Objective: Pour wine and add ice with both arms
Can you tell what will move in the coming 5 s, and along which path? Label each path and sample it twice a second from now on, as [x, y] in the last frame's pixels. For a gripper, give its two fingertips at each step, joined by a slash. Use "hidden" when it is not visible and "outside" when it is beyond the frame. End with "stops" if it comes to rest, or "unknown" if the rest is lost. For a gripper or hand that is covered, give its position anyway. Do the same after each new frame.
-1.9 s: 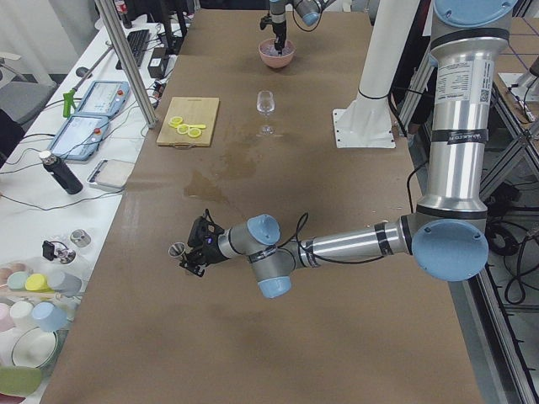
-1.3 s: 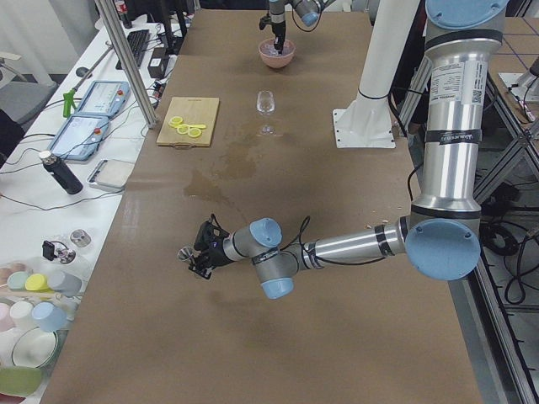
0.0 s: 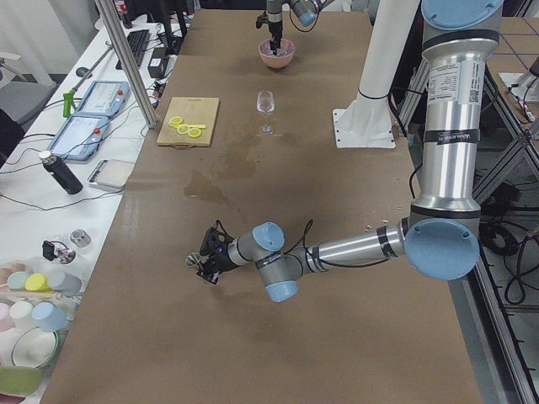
clear ice cube: [275, 53] [274, 53] [272, 50] [269, 47] [262, 44] [253, 40] [246, 46] [240, 51] [247, 59] [254, 67] [257, 74]
robot's left gripper: [199, 275]/[201, 269] [203, 274]/[205, 269] [204, 275]/[206, 269] [206, 270]/[208, 265] [205, 267]/[207, 262] [204, 266]/[207, 260] [204, 267]/[207, 259] [203, 269]/[209, 254] [202, 265]/[211, 243] [205, 255]/[216, 233] [199, 252]/[209, 230]
robot's right gripper: [274, 56]/[277, 49] [274, 56]/[276, 52] [273, 55]/[275, 51] [269, 50]/[271, 46] [264, 45]/[266, 42] [249, 38]/[251, 35] [236, 32]/[238, 30] [238, 52]/[239, 50] [245, 61]/[245, 58] [251, 67]/[251, 65] [260, 76]/[259, 74]

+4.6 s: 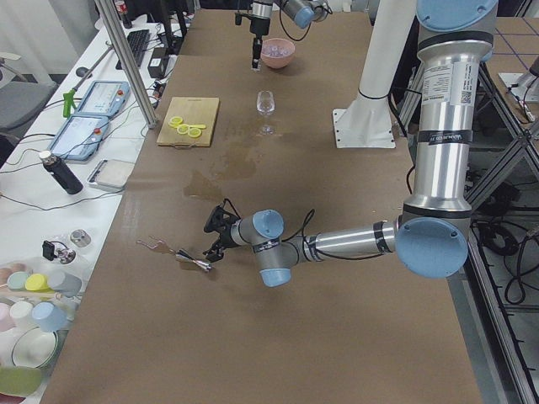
clear ice cube: [255, 68] [258, 75] [260, 82] [263, 89] [264, 101] [265, 108] stops
robot's left gripper: [205, 254]/[215, 232] [197, 251]/[207, 229] [186, 245]/[195, 221] [185, 246]/[195, 222] [190, 250]/[199, 226] [194, 252]/[202, 228] [197, 258]/[204, 234] [202, 261]/[208, 235] [218, 259]/[224, 233] stops
robot's right gripper: [253, 69]/[253, 67] [261, 79]/[260, 76] [262, 86]/[261, 82] [261, 89]/[260, 86] [261, 91]/[260, 87] [258, 88]/[257, 82] [246, 72]/[245, 65] [250, 51]/[248, 43] [249, 32]/[247, 24] [248, 21]/[247, 14] [253, 15]/[253, 8]

